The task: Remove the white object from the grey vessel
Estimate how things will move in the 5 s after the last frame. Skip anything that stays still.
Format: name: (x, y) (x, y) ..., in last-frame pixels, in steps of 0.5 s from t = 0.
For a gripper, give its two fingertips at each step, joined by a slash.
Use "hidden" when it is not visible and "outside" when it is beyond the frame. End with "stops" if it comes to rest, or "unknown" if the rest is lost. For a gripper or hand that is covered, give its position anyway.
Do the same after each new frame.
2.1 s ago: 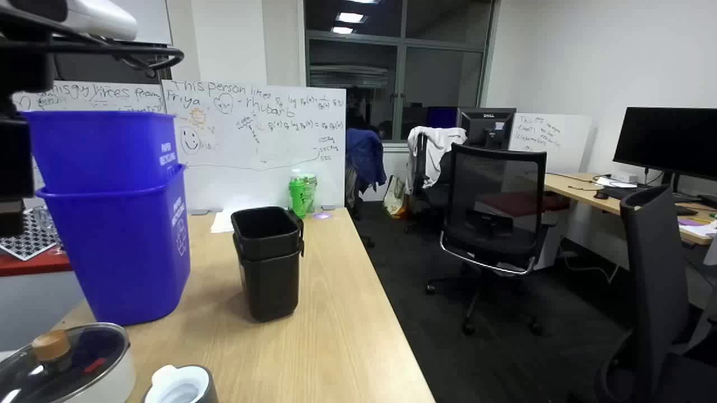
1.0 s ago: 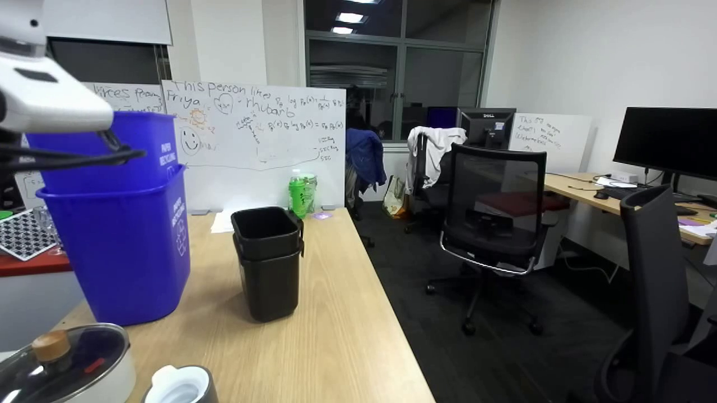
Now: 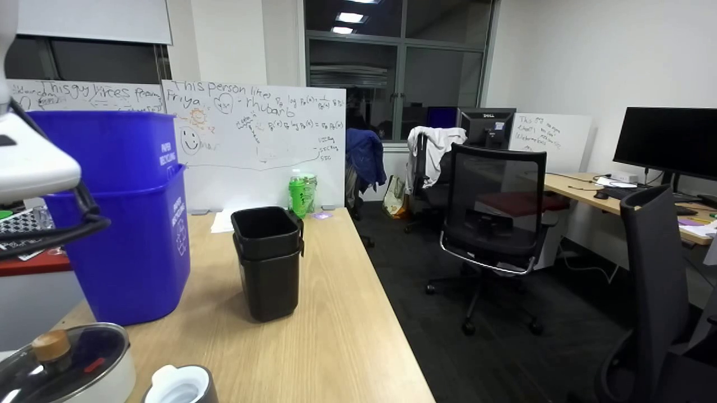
gripper: outside outside outside/(18, 384) outside/(19, 381) outside/(32, 376) outside outside outside outside/(124, 399) outside/(163, 376) outside/(182, 380)

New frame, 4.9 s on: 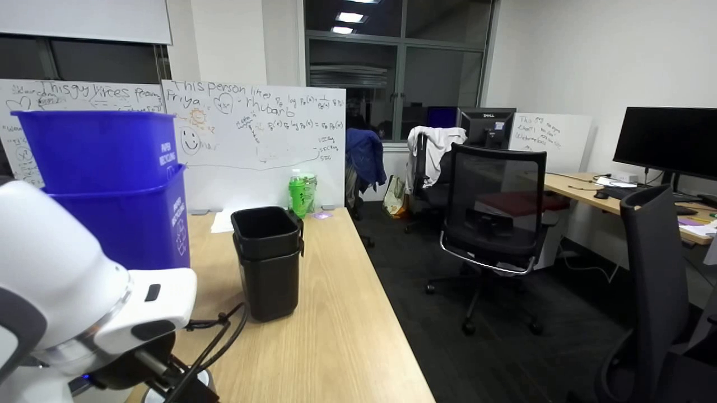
white figurine cup: (179, 395) (179, 395) (182, 395) (186, 394) (192, 391) (191, 390) (190, 385) (205, 368) (219, 350) (217, 320) (182, 317)
grey cup: (184, 400) (184, 400) (186, 399) (189, 397) (194, 394) (192, 394) (190, 390) (206, 383) (222, 376) (227, 373) (227, 373)
gripper: outside/(174, 380) outside/(183, 382) (215, 401)/(189, 382) (207, 401)/(201, 396) (212, 392)/(204, 386) (213, 391)/(193, 376) (206, 380)/(204, 379) (209, 376)/(208, 375) (225, 335)/(224, 335) (229, 296)/(228, 295) (196, 279)/(196, 278)

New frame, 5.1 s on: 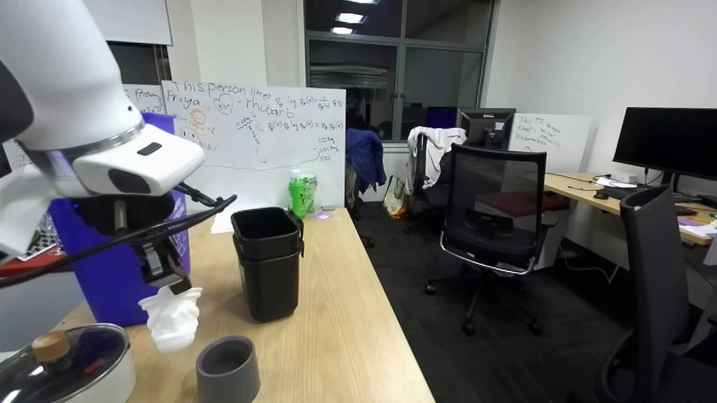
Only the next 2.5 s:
white figurine cup: (171, 318) (108, 392) hidden hidden hidden hidden
gripper: (187, 288)/(186, 287) (105, 388)/(105, 386) outside outside outside outside/(118, 397)

